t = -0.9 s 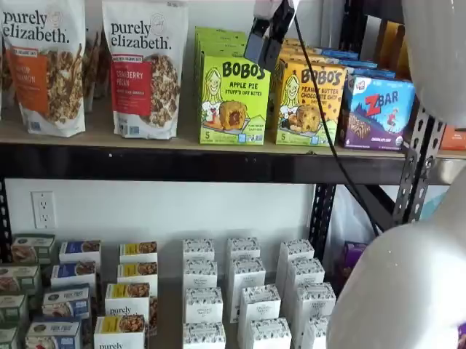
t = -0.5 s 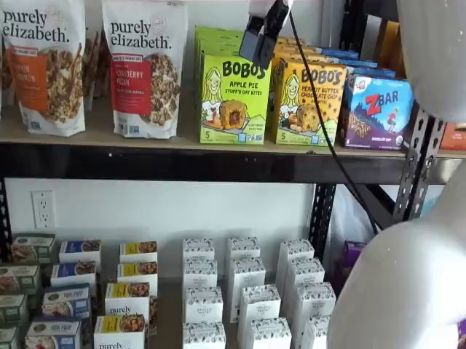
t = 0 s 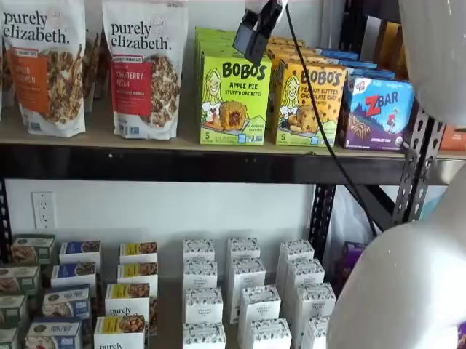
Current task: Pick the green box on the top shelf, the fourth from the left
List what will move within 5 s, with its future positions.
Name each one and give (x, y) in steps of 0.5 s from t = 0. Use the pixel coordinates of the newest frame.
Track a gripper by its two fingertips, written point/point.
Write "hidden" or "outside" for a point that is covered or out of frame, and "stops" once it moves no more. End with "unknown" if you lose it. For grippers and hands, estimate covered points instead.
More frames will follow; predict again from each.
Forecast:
robot gripper: (253, 63)/(239, 50) (245, 57)/(234, 41) (242, 56)/(232, 39) (241, 61)/(233, 43) (243, 67)/(234, 49) (244, 73)/(236, 56) (242, 78)/(235, 61) (239, 83)/(235, 67) (239, 84)/(234, 69) (238, 84)/(235, 73) (237, 84)/(235, 76)

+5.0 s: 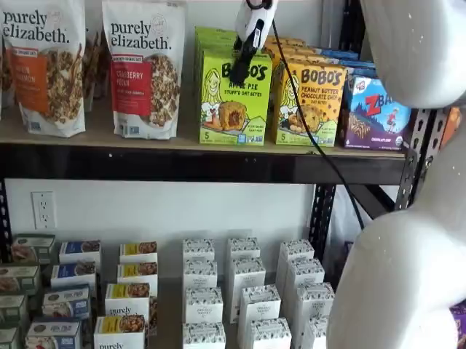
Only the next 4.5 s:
green Bobo's apple pie box: (234, 98) (234, 97) (235, 95) (238, 93) (242, 92) (251, 93) (262, 98) (274, 103) (280, 111) (287, 119)
robot gripper: (237, 84)/(235, 76) (237, 82)/(235, 74) (237, 80)/(236, 72) (241, 77)/(239, 69) (246, 75)/(243, 67) (255, 75)/(251, 67) (267, 80)/(263, 72) (280, 84)/(275, 76) (286, 92)/(280, 84) (293, 101)/(287, 92)

